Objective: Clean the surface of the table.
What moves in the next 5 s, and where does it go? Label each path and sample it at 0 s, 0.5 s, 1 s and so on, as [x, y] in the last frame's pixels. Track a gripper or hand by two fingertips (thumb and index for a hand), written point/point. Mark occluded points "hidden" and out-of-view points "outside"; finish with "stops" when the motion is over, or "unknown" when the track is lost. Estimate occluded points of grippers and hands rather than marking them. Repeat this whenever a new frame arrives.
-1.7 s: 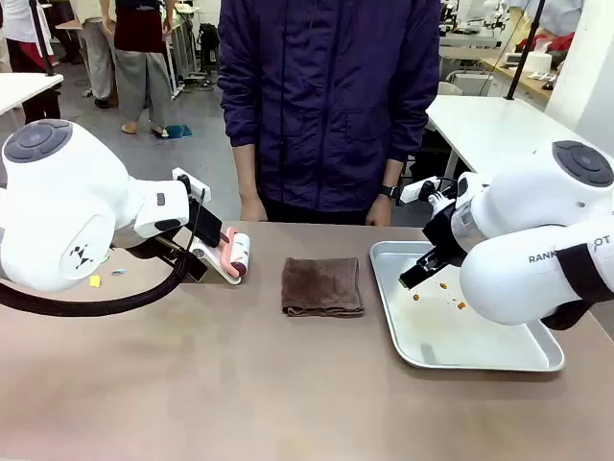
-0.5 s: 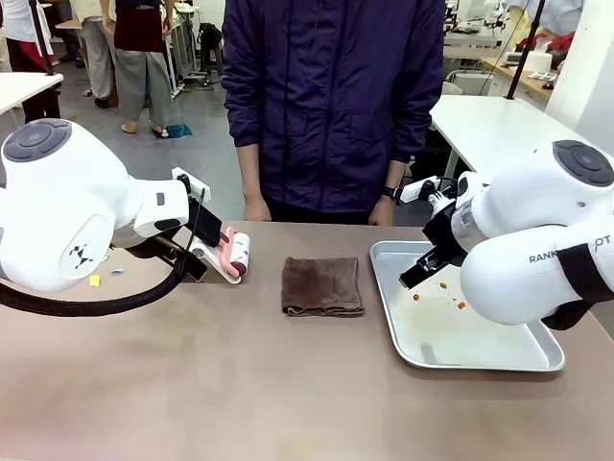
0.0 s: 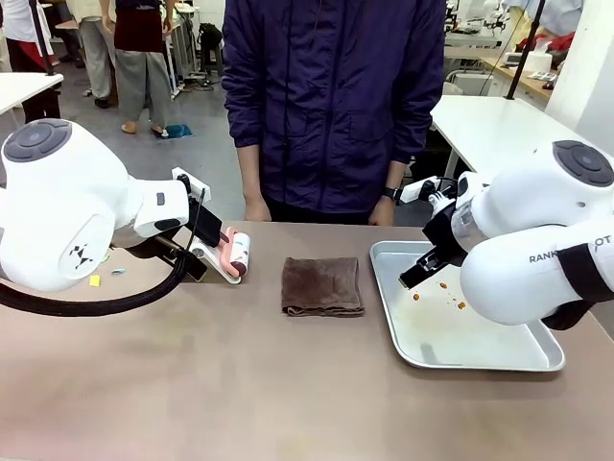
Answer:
robot's left gripper: [200, 278]/[167, 256] [201, 272]/[167, 251] [164, 217]/[126, 215] [51, 177]/[36, 204] outside outside outside outside [87, 121]/[82, 153] [167, 172]/[150, 194] [177, 201]/[157, 222]
robot's right gripper: [433, 260]/[402, 281] [432, 262]/[398, 279] [468, 239]/[434, 224] [495, 222]/[481, 178] [577, 233]/[576, 184] outside outside outside [506, 227]/[480, 198] [412, 241]/[380, 224] [372, 268]/[336, 253]

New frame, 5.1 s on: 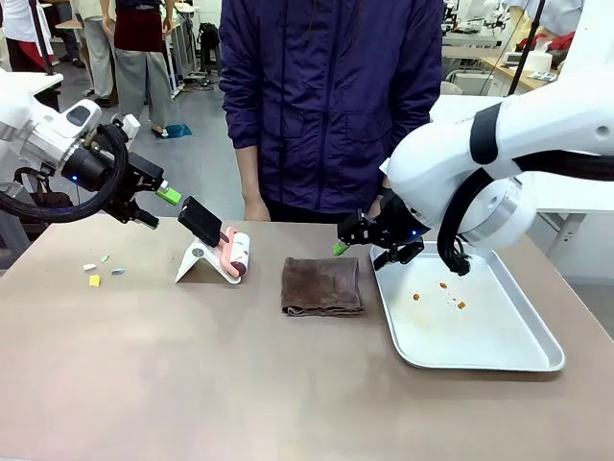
pink lint roller with black handle: [219, 238] [219, 238] [219, 238] [219, 238] [219, 238] [219, 238] [219, 238] [220, 237] [228, 231] [228, 227] [217, 209]
brown cloth: [322, 286] [322, 286] [322, 286] [322, 286] [322, 286] [322, 286] [322, 286] [325, 286] [324, 286] [324, 285] [317, 254]
robot's left gripper: [180, 203]/[161, 225] [181, 203]/[162, 227] [192, 204]/[171, 230] [197, 199]/[175, 227] [201, 199]/[179, 227] [201, 197]/[179, 224] [200, 212]/[194, 219] [202, 216]/[201, 216] [206, 215]/[201, 221] [205, 213]/[200, 220] [197, 193]/[194, 200]
robot's right gripper: [374, 268]/[337, 252] [375, 268]/[339, 251] [373, 273]/[335, 263] [375, 268]/[336, 263] [364, 278]/[325, 274] [361, 287]/[321, 282] [359, 288]/[327, 284] [343, 288]/[336, 287] [337, 287]/[333, 286] [336, 286]/[333, 286] [335, 254]/[332, 253]

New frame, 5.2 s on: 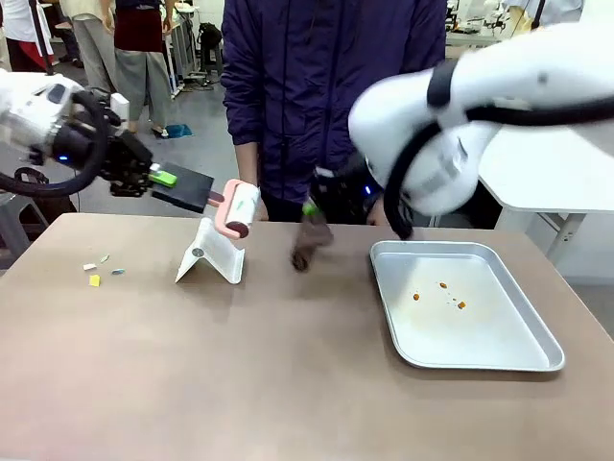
pink lint roller with black handle: [210, 198] [140, 201] [61, 191] [63, 219] [63, 222] [64, 223] [64, 223] [64, 223] [64, 223] [64, 223] [34, 223]
brown cloth: [313, 233] [316, 194] [453, 240] [494, 231] stops
hand on the left: [266, 223]/[258, 234] [264, 222]/[256, 233] [264, 221]/[256, 232] [266, 221]/[258, 233] [267, 222]/[259, 233] [266, 221]/[258, 232] [263, 218]/[255, 226] [249, 210]/[235, 217] [188, 181]/[145, 189] stops
robot's left gripper: [179, 185]/[177, 193] [91, 186]/[94, 196] outside/[7, 202] [8, 216]/[13, 228] [10, 218]/[15, 229] [10, 218]/[16, 230] [10, 218]/[15, 230] [10, 218]/[15, 230] [10, 218]/[15, 230] [10, 218]/[15, 230] outside
robot's right gripper: [314, 219]/[311, 217] [325, 185]/[325, 181] [460, 225]/[461, 222] [504, 216]/[506, 212] stops

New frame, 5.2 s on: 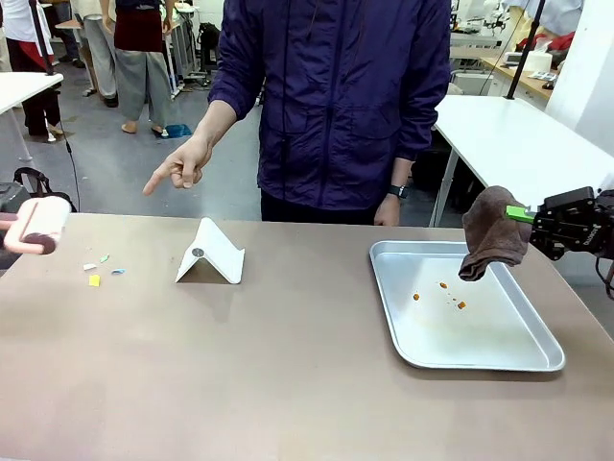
pink lint roller with black handle: [13, 224] [14, 264] [27, 267] [35, 269] [39, 270] [53, 268] [77, 265] [96, 258] [85, 240] [79, 230] hidden
yellow paper scrap: [94, 280] [94, 280] [94, 280] [94, 280] [94, 280] hidden hidden [134, 255] [135, 240] [135, 230] hidden
white paper scrap: [89, 267] [89, 267] [89, 267] [89, 267] [89, 267] hidden hidden [134, 242] [135, 225] [135, 215] hidden
hand on the left: [187, 185]/[145, 193] [184, 184]/[143, 192] [183, 186]/[143, 194] [180, 190]/[141, 199] [181, 194]/[146, 203] [225, 217]/[213, 227] [231, 231]/[225, 242] [230, 239]/[223, 249] [240, 231]/[232, 242] [251, 227]/[242, 238] [261, 227]/[253, 238]
hand on the right: [376, 225]/[383, 235] [374, 224]/[380, 235] [371, 223]/[377, 234] [362, 222]/[368, 233] [350, 222]/[357, 233] [348, 224]/[356, 235] [354, 230]/[361, 241] [359, 236]/[366, 246] [361, 233]/[367, 244] [365, 231]/[371, 242] [374, 231]/[380, 242]
robot's left gripper: outside outside outside outside outside [7, 256]/[3, 265] [36, 256]/[32, 265] [70, 251]/[65, 260] [79, 245]/[75, 253] outside outside

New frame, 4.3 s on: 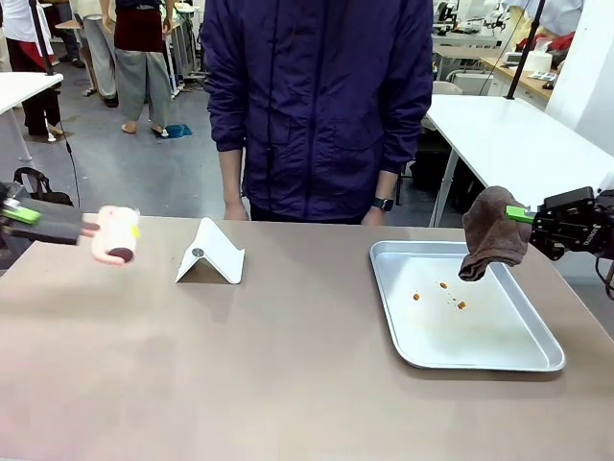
pink lint roller with black handle: [79, 230] hidden hidden [2, 249] [9, 252] [24, 243] [35, 248] [50, 249] [71, 239] [91, 216] [54, 237]
yellow paper scrap: [135, 230] hidden hidden [8, 243] [37, 245] [67, 242] [75, 247] hidden hidden [127, 205] hidden
white paper scrap: [135, 215] hidden hidden [8, 226] [38, 230] [67, 229] [75, 235] hidden hidden [129, 192] hidden
hand on the left: [247, 227]/[238, 238] [257, 227]/[248, 238] [268, 227]/[259, 237] stops
hand on the right: [362, 231]/[367, 242] [371, 231]/[377, 242] [380, 231]/[386, 242] stops
robot's left gripper: [35, 221]/[34, 231] outside outside outside outside outside outside [8, 240]/[5, 249] [37, 241]/[35, 249] [66, 224]/[64, 232] [4, 194]/[7, 206]

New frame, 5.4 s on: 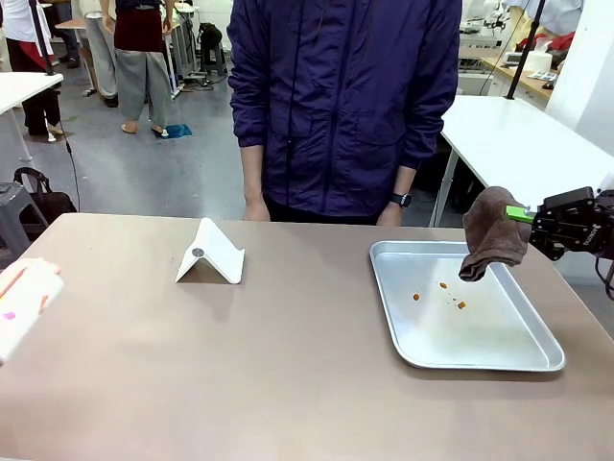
brown cloth: [494, 231] [494, 231] [494, 231] [494, 231] [483, 256] [497, 278] [496, 289] [477, 291] [456, 292] [441, 292] [418, 291]
robot's right gripper: [503, 217]/[505, 213] [503, 217]/[505, 213] [503, 217]/[505, 213] [503, 217]/[505, 213] [486, 239]/[486, 236] [510, 269]/[508, 268] [497, 271]/[494, 270] [475, 289]/[472, 288] [451, 288]/[448, 287] [427, 289]/[425, 288] [396, 291]/[394, 290]

